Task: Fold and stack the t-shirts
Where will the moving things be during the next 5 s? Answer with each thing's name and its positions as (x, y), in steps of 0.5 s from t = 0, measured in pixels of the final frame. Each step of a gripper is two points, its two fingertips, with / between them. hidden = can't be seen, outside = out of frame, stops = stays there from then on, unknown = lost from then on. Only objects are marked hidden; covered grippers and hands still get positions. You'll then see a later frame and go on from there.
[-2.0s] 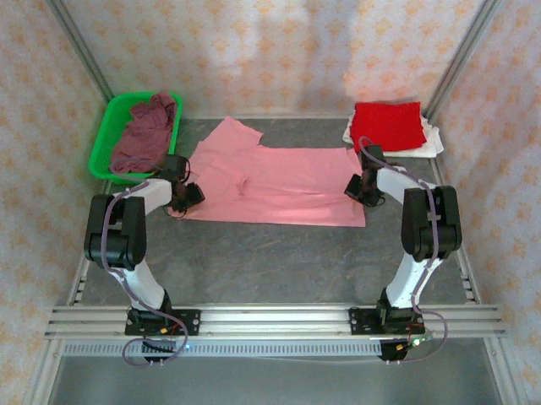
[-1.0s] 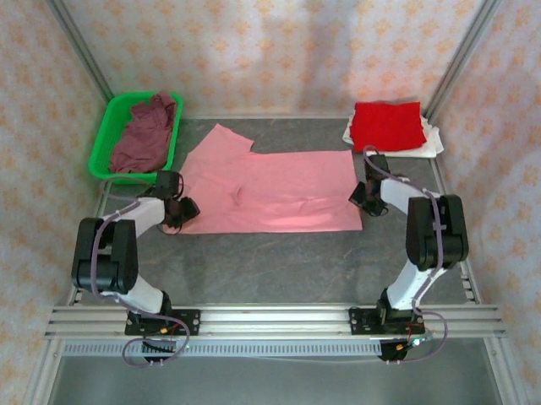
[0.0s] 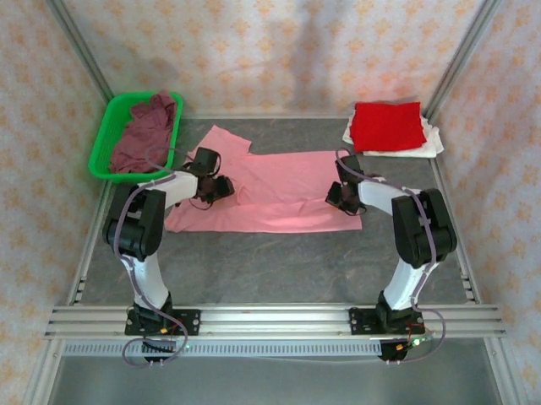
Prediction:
pink t-shirt: (261, 190) (263, 187) (266, 195) (267, 198) (267, 197) (268, 205) (269, 213) stops
robot's left gripper: (224, 195)/(233, 192) (213, 193)/(222, 189) (194, 231)/(205, 226) (203, 201)/(213, 196) (204, 206)/(213, 201) (197, 227)/(206, 221) (197, 169)/(211, 163) (213, 127)/(231, 124) (213, 142)/(231, 139) (222, 144)/(224, 143) (222, 139)/(222, 139)
robot's right gripper: (333, 202)/(334, 203) (333, 202)/(335, 203) (339, 220)/(342, 222) (332, 200)/(338, 203) (334, 201)/(341, 204) (336, 206)/(342, 209) (336, 190)/(344, 194) (333, 163)/(345, 167) (333, 167)/(349, 170) (334, 167)/(350, 170) (345, 156)/(361, 161)

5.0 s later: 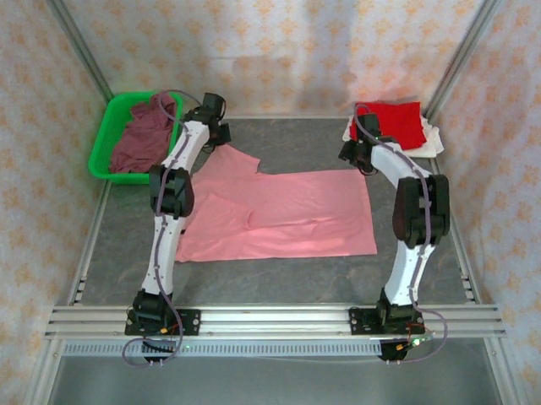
pink t-shirt: (269, 213) (269, 208) (268, 207) (267, 201) (269, 199) (269, 202) (270, 205) (269, 209) stops
robot's left gripper: (222, 140)/(222, 140) (221, 125)/(221, 125) (221, 129)/(221, 129) (217, 110)/(217, 110) (214, 137)/(214, 137) (199, 143)/(199, 143) (189, 153)/(189, 153) (185, 173)/(185, 173) (184, 179)/(184, 179) (179, 196)/(192, 192) (218, 171)/(233, 170)
robot's right gripper: (344, 156)/(359, 160) (350, 163)/(364, 167) (355, 166)/(355, 166) (357, 159)/(357, 159) (360, 162)/(360, 162) (364, 161)/(364, 161) (368, 165)/(368, 166) (369, 182)/(369, 182) (368, 192)/(368, 192) (363, 196)/(371, 200) (345, 181)/(355, 184)

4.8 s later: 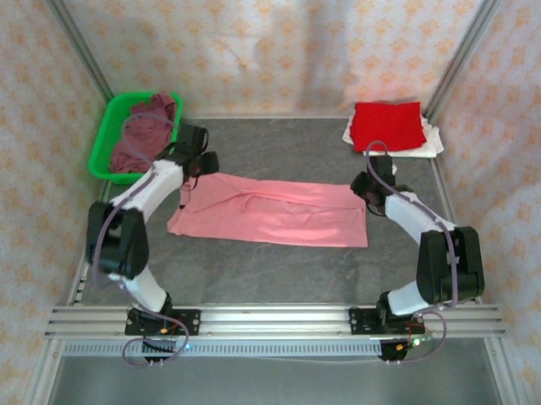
robot's left gripper: (200, 165)/(215, 163) (223, 180)/(232, 179) (224, 185)/(224, 185) (221, 180)/(221, 180) (222, 190)/(229, 190) (226, 186)/(227, 186) (218, 191)/(229, 190) (228, 190)/(230, 190) (223, 192)/(224, 192) (225, 203)/(225, 203) (225, 216)/(232, 213)
robot's right gripper: (355, 184)/(364, 187) (345, 181)/(355, 184) (344, 183)/(354, 187) (344, 183)/(354, 186) (344, 184)/(354, 187) (343, 184)/(354, 188) (343, 184)/(354, 187) (343, 184)/(354, 187) (342, 182)/(353, 186) (342, 184)/(353, 187) (341, 187)/(352, 190)

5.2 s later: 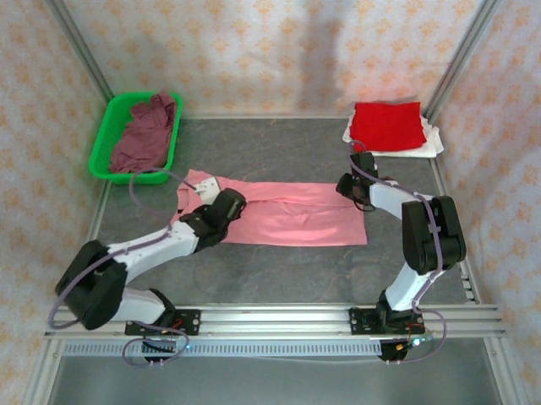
robot's left gripper: (218, 205)/(229, 201) (228, 199)/(239, 198) (227, 208)/(239, 210) (226, 209)/(226, 209) (222, 215)/(225, 216) (215, 198)/(228, 198) (191, 217)/(202, 213) (189, 221)/(197, 219) (192, 220)/(192, 220) (186, 212)/(186, 212) (181, 226)/(181, 226)

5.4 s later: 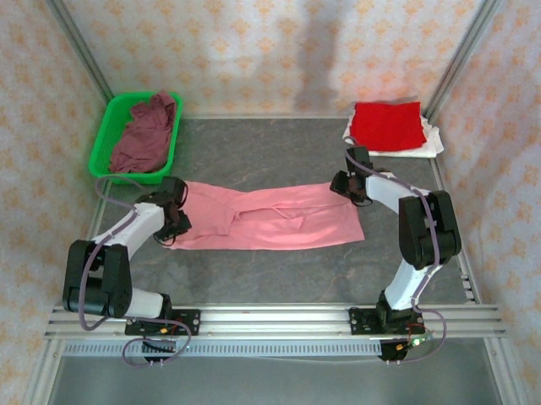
pink t-shirt: (263, 218) (263, 218) (263, 218) (267, 215) (267, 214) (269, 204) (273, 206) (276, 207) (278, 204) (291, 200) (292, 200)
robot's left gripper: (173, 233)/(180, 230) (187, 194)/(196, 191) (192, 201)/(199, 198) (193, 201)/(199, 198) (201, 189)/(208, 187) (216, 163)/(222, 161) (250, 138)/(256, 136) (226, 150)/(232, 147) (231, 157)/(238, 153) (278, 134)/(284, 131) (248, 112)/(254, 109)
robot's right gripper: (334, 187)/(346, 190) (327, 182)/(339, 185) (332, 189)/(342, 191) (342, 188)/(351, 191) (329, 183)/(339, 185) (332, 194)/(342, 196) (316, 223)/(326, 227) (315, 191)/(327, 194) (318, 180)/(329, 182) (328, 176)/(340, 178) (307, 173)/(312, 173)

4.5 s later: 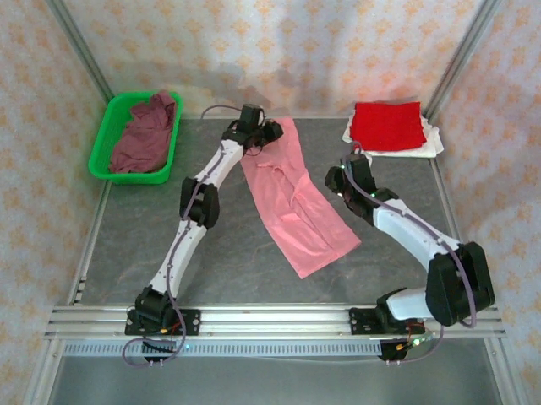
pink t-shirt: (292, 200) (292, 200) (292, 200) (288, 192) (285, 188) (284, 188) (283, 188) (271, 196) stops
robot's left gripper: (277, 134)/(283, 131) (249, 109)/(255, 106) (254, 152)/(257, 150) (255, 138)/(258, 136) (255, 133)/(258, 131) (238, 132)/(245, 129) (230, 204)/(236, 202) (225, 250)/(234, 247) (226, 267)/(236, 264) (235, 268)/(240, 267) (238, 267)/(238, 267)
robot's right gripper: (330, 175)/(342, 178) (307, 173)/(313, 173) (298, 171)/(299, 171) (290, 161)/(294, 161) (275, 166)/(280, 168) (297, 167)/(307, 169) (315, 222)/(319, 222) (293, 252)/(297, 252) (283, 250)/(293, 249) (292, 251)/(302, 251) (297, 259)/(306, 262)

